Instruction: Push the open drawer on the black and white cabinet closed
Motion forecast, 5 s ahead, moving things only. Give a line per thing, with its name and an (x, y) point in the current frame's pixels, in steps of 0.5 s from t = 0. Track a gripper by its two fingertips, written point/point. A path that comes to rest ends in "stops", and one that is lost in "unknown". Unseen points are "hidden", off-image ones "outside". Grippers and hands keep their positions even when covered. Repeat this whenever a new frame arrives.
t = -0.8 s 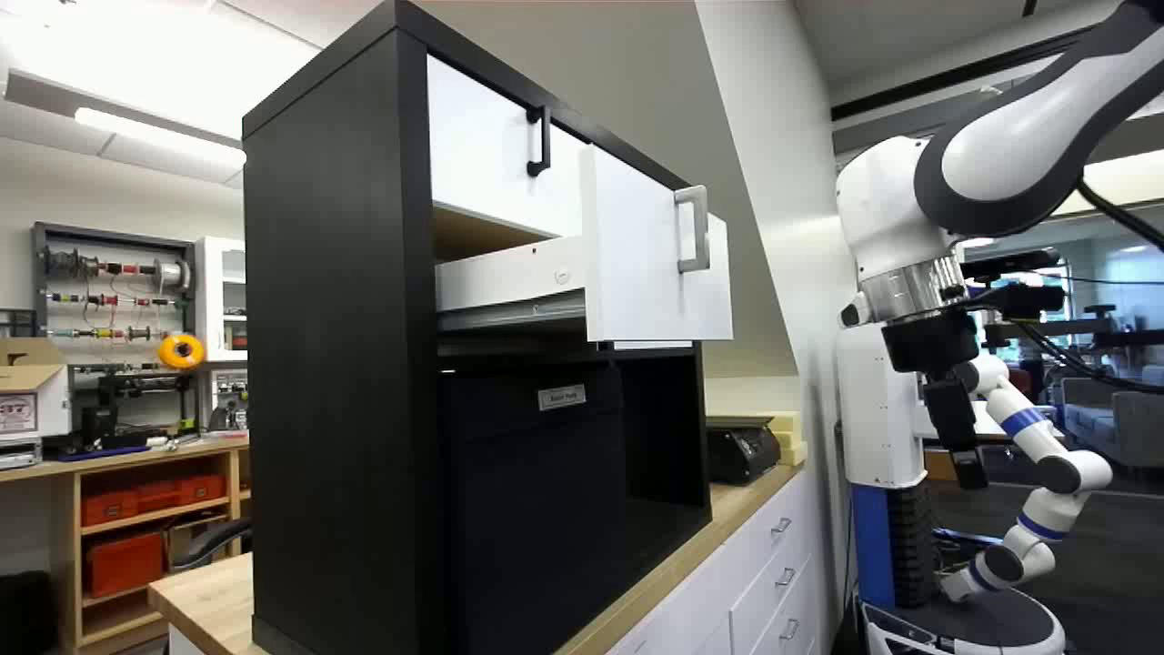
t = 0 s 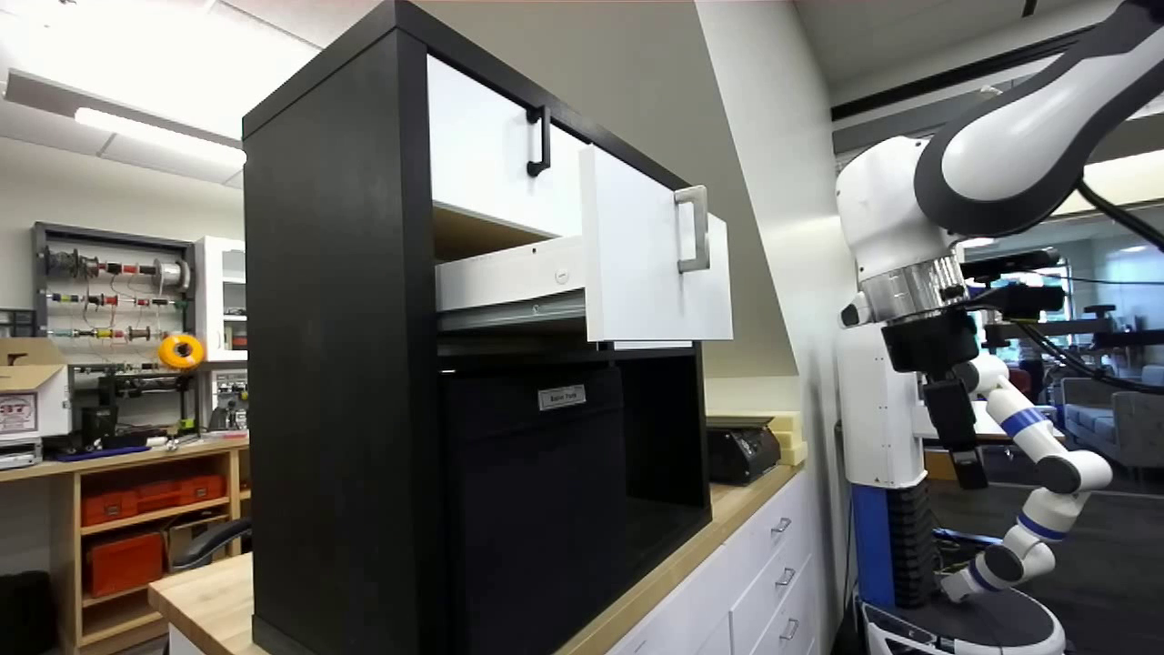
gripper: (967, 461)/(975, 487) (954, 451)/(961, 477) (913, 407)/(913, 427) (865, 355)/(851, 365) (822, 307)/(797, 309) (770, 279)/(739, 276) (736, 277)/(702, 272) (722, 255)/(688, 249) (710, 246)/(686, 242) (700, 249)/(693, 248) (691, 249)/(686, 248)

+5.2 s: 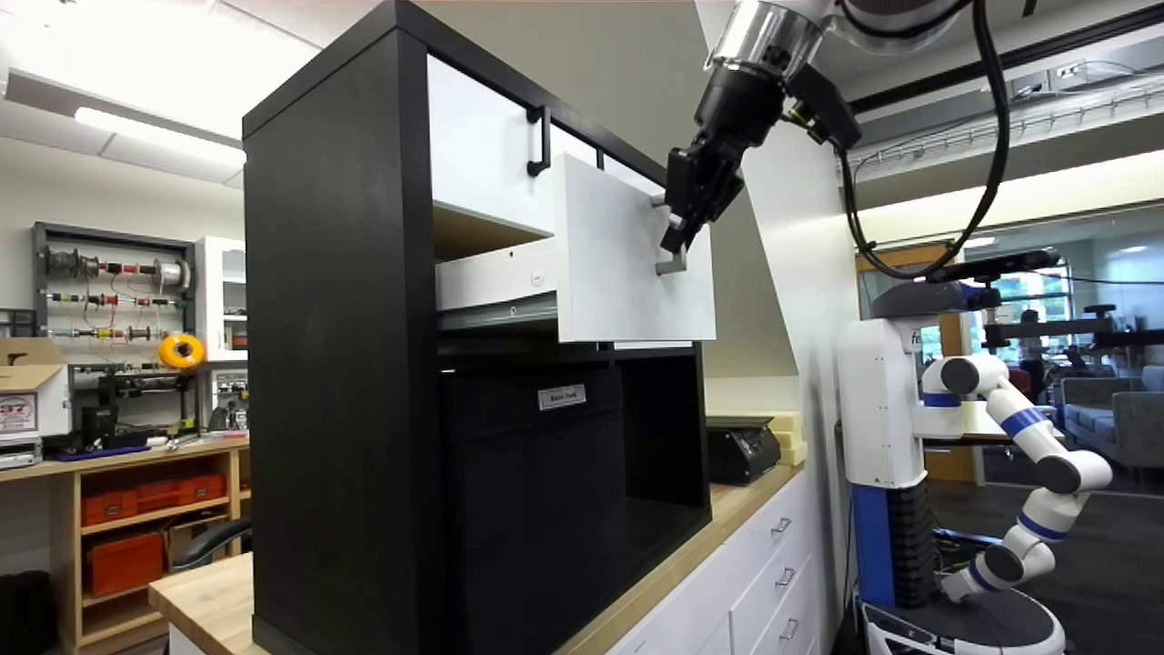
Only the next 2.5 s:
white drawer with silver handle: (577, 260) (546, 269) (526, 276) (516, 282) stops
gripper: (676, 252)/(669, 251) (620, 261)/(613, 261) (569, 272)/(562, 271) (549, 278)/(541, 278) (575, 278)/(546, 278) (619, 277)/(579, 277)

